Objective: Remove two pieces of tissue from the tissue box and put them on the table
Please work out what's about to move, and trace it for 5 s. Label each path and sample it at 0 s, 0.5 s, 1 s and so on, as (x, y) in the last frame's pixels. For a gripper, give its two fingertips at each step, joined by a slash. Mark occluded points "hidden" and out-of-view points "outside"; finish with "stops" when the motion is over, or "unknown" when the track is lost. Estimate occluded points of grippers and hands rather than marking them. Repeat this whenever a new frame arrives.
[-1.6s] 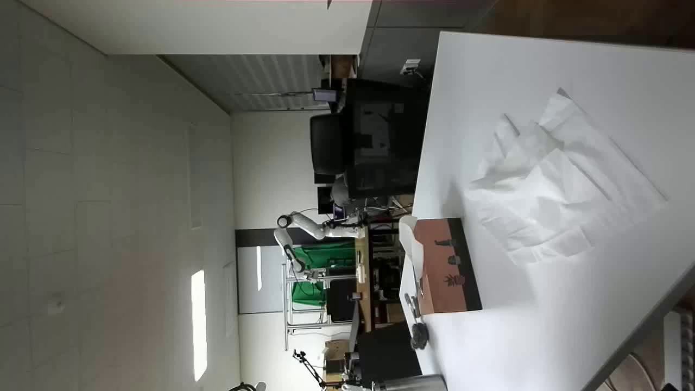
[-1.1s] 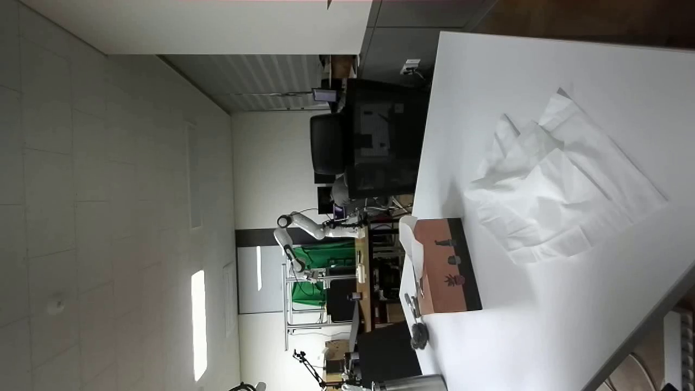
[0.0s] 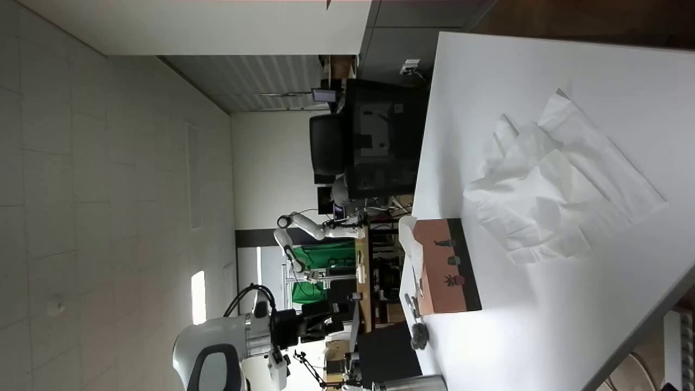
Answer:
white tissue: (412, 247) (412, 247) (412, 247) (412, 247) (412, 247) (412, 247) (411, 247) (410, 249) (406, 251) (395, 249) (387, 238)
black robot gripper: (352, 307)/(344, 328) (347, 291)/(340, 312) (342, 275)/(335, 295) (343, 252)/(337, 272) (369, 212)/(363, 228) (394, 203)/(387, 219) (406, 209)/(401, 223) (408, 217)/(404, 223) (397, 224)/(395, 227) (379, 224)/(377, 228) (358, 211)/(357, 214)

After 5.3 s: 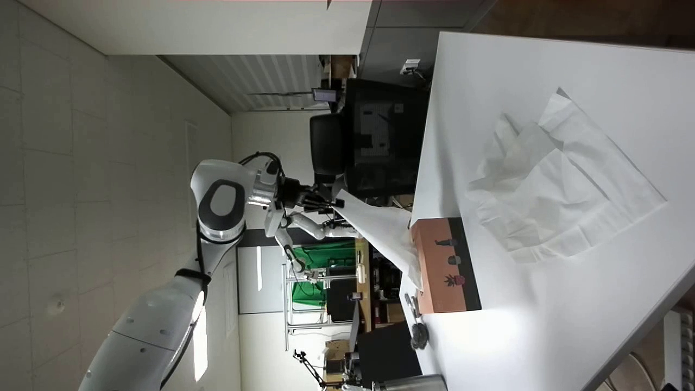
white tissue: (382, 230) (416, 195) (450, 160) (467, 160) (477, 163) (475, 164) (482, 164) stops
black robot gripper: (344, 202)/(343, 205) (368, 178)/(368, 181) (392, 153)/(393, 156) (427, 147)/(428, 150) (448, 145)/(449, 149) (419, 150)/(419, 162) (379, 194)/(379, 212) (378, 237)/(375, 254) (393, 248)/(389, 265) (398, 245)/(394, 260) (399, 242)/(396, 254)

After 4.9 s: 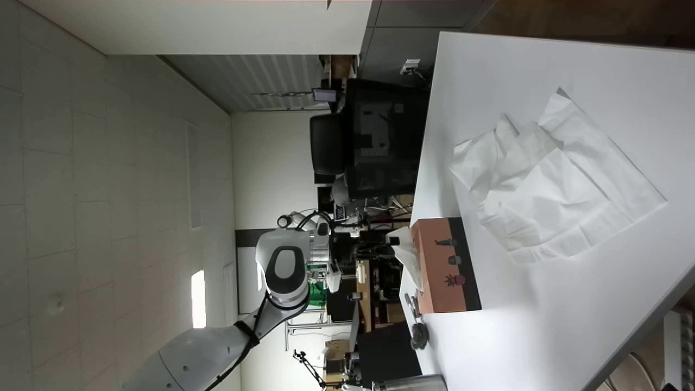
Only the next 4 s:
white tissue: (406, 252) (406, 253) (403, 258) (385, 243) (412, 207) (443, 168) (465, 154) (485, 147) (509, 150)
black robot gripper: (400, 241)/(395, 255) (399, 245)/(397, 250) (394, 245)/(394, 249) (364, 225)/(364, 228) (388, 189)/(389, 192) (417, 151)/(418, 155) (431, 144)/(428, 152) (425, 153)/(421, 163) (367, 184)/(366, 199)

